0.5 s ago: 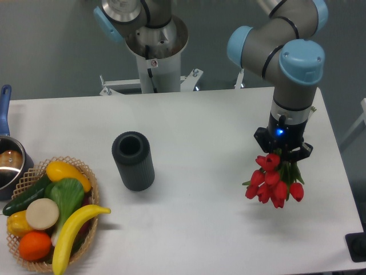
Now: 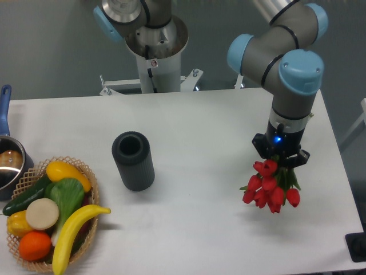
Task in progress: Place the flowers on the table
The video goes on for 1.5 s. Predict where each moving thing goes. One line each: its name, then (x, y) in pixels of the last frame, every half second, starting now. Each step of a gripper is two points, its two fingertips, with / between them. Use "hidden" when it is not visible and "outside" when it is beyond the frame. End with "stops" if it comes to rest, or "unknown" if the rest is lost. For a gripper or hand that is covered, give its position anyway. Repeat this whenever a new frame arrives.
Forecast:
bouquet of red tulips: (274, 179) (261, 194) (250, 205) (250, 205)
black robot gripper: (276, 168)/(284, 171) (250, 169)/(272, 179) (232, 169)/(266, 184) (240, 166)/(274, 181)

